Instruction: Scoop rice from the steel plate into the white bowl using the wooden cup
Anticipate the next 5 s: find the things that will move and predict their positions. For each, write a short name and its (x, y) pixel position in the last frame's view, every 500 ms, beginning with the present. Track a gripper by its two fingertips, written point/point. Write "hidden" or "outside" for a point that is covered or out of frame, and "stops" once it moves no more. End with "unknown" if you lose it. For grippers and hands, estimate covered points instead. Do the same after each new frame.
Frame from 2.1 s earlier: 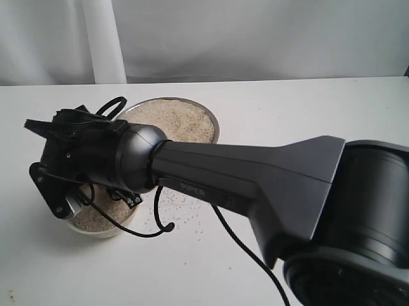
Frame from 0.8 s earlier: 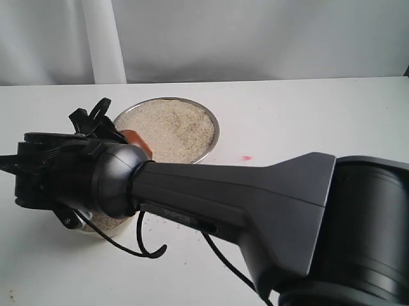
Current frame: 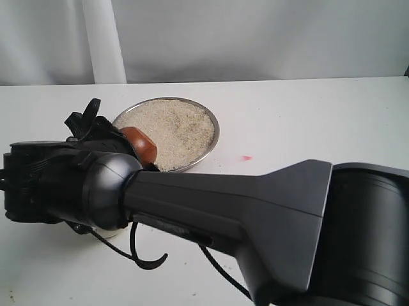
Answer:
wooden cup: (135, 149) (121, 150) hidden (148, 55) (213, 49) (221, 85) (197, 114) (184, 128) (176, 123) hidden hidden
robot's right gripper: (152, 167)/(119, 136) (139, 167)/(103, 136) (112, 155)/(89, 112) (140, 80)/(149, 33) (212, 77)/(216, 34) (228, 100)/(223, 64) (207, 126)/(199, 92) (208, 130)/(195, 99) (192, 135)/(176, 106) (183, 141)/(170, 111) (161, 148)/(154, 115)

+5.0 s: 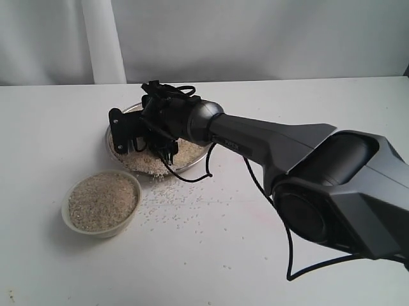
wooden cup: hidden (155, 128) (146, 126) (145, 124) (139, 102) (125, 73) (111, 75) (102, 101) (122, 146) (124, 154) (118, 150)
steel plate of rice: (161, 137) (160, 137) (153, 138) stops
robot's right gripper: (161, 148)/(154, 115) (154, 147)/(160, 115) (140, 145)/(152, 115) (138, 142)/(155, 115) (127, 118)/(147, 91) (110, 91)/(132, 62) (102, 89)/(119, 53) (86, 123)/(92, 77) (124, 176)/(120, 133) (129, 176)/(116, 135) (133, 174)/(111, 136)

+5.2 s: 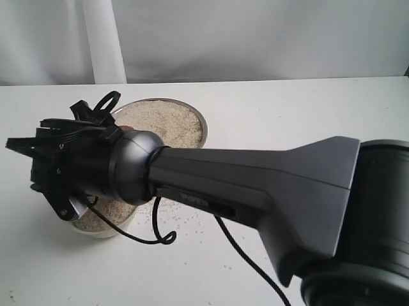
wooden cup: (116, 149) (124, 153) (133, 152) (140, 148) (138, 145) (127, 144) (111, 147) (95, 151) (90, 149) (118, 42) hidden
robot's right gripper: (135, 169)/(110, 132) (134, 174)/(106, 139) (145, 174)/(117, 138) (152, 170)/(123, 134) (155, 163)/(127, 128) (144, 160)/(112, 129) (124, 169)/(88, 138) (105, 178)/(66, 145) (101, 174)/(63, 138) (112, 95)/(108, 35) outside

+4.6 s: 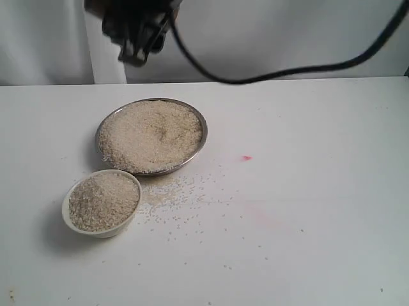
wooden cup: (128, 6) hidden hidden (321, 63) (314, 86) (305, 116) (295, 145) (278, 150) (270, 151) (270, 157) (270, 161)
robot's right gripper: (122, 40)/outside outside (326, 6)/outside (289, 71)/(327, 43) (284, 120)/(312, 101) (274, 147)/(297, 133) (270, 159)/(291, 146) (261, 158)/(280, 144) (250, 165)/(268, 149) (246, 183)/(267, 157) (256, 190)/(275, 160)

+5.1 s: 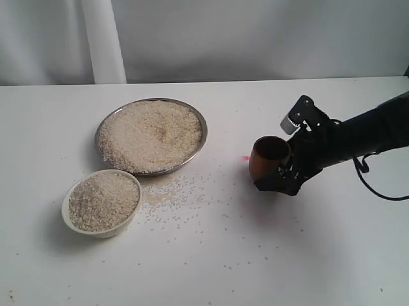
robot's right gripper: (258, 186)/(277, 155) (265, 120)/(293, 87) (302, 28)/(316, 12) outside outside outside outside outside outside outside outside

